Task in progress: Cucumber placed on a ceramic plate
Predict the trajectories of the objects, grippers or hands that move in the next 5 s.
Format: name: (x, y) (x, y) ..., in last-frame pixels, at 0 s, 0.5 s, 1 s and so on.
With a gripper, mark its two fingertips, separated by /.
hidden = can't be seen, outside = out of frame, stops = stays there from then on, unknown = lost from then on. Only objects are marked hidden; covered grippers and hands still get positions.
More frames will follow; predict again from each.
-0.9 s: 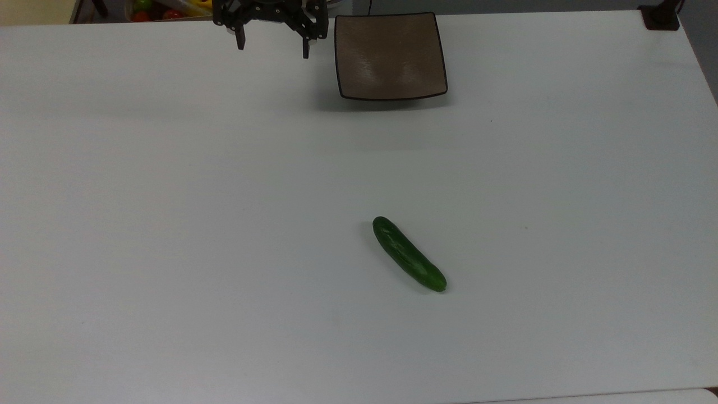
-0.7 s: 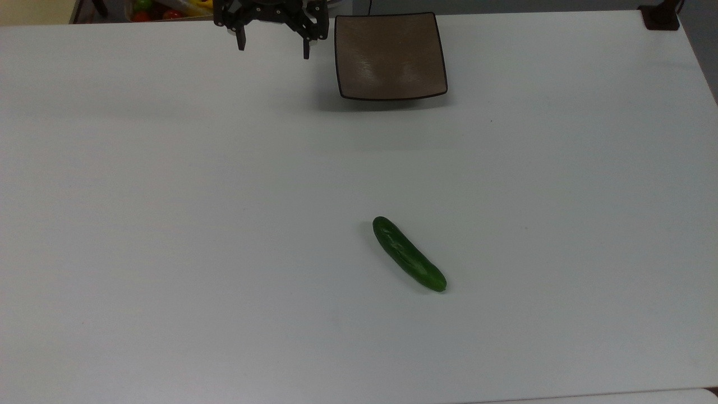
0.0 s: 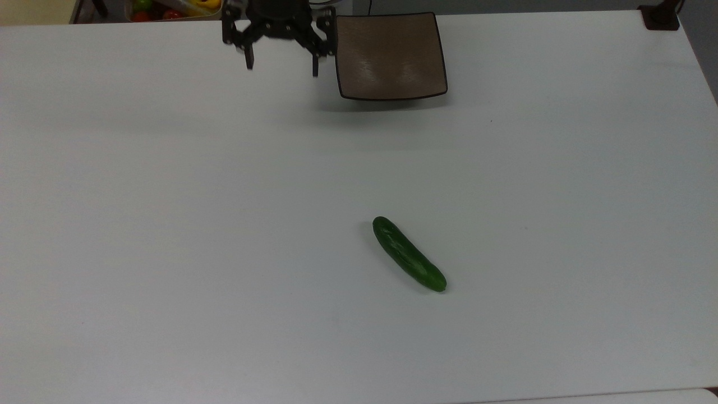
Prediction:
green cucumber: (408, 255) (408, 255) (408, 255) (408, 255) (411, 258) (410, 259) (400, 236) (394, 171) (380, 108) (388, 67) (387, 57)
gripper: (253, 67)/(313, 73) (300, 163)/(358, 162) (363, 223)/(418, 215) (392, 256)/(440, 244) (391, 261)/(428, 250) (397, 263)/(418, 259) (384, 236)/(408, 233) (381, 171)/(404, 169) (367, 104)/(389, 103) (375, 48)/(396, 47) (367, 44)/(408, 41)

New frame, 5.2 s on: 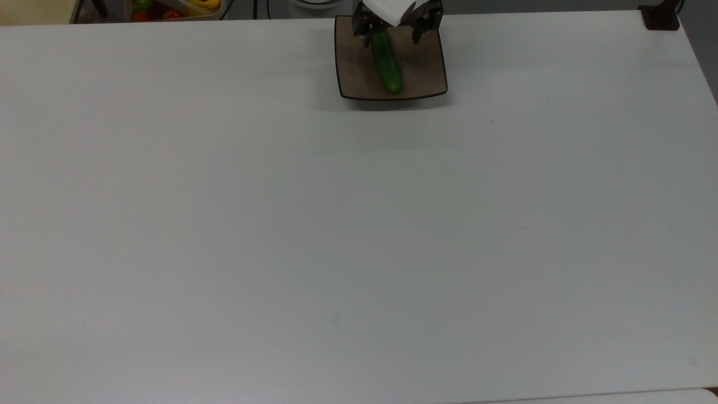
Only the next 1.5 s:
gripper: (368, 43)/(412, 40) (334, 37)/(390, 41) (275, 41)/(335, 50) (261, 39)/(322, 47)

